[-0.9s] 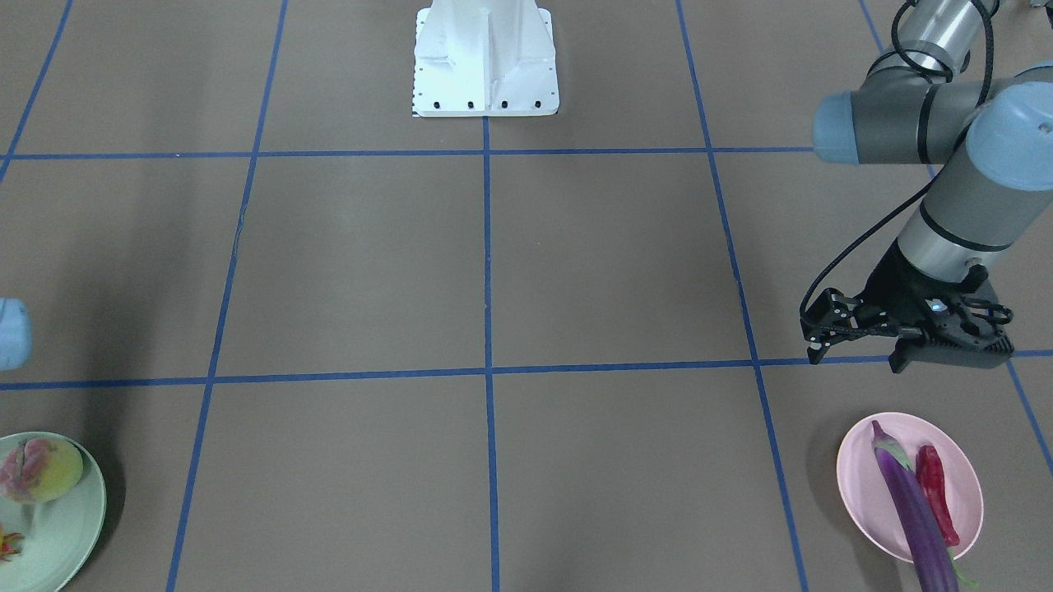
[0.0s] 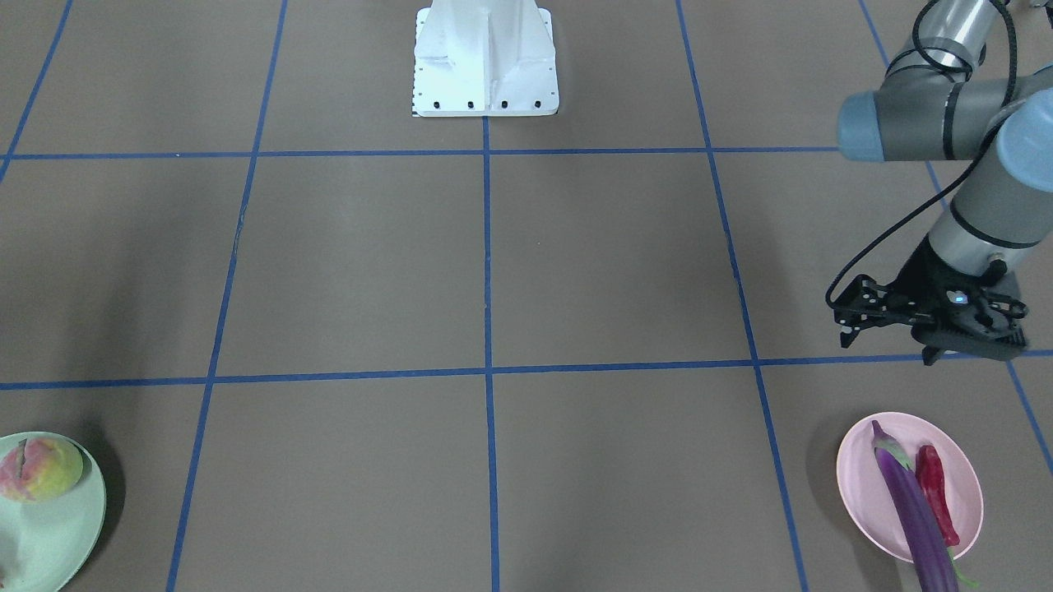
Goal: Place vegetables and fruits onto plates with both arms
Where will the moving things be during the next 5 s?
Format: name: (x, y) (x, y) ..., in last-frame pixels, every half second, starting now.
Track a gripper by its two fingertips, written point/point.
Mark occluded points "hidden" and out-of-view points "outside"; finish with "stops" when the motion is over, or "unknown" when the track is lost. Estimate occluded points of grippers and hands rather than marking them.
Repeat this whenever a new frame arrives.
robot's left gripper: (951, 358)/(874, 339) outside/(992, 290) outside/(1018, 256) outside/(1041, 238) outside outside outside outside outside outside outside

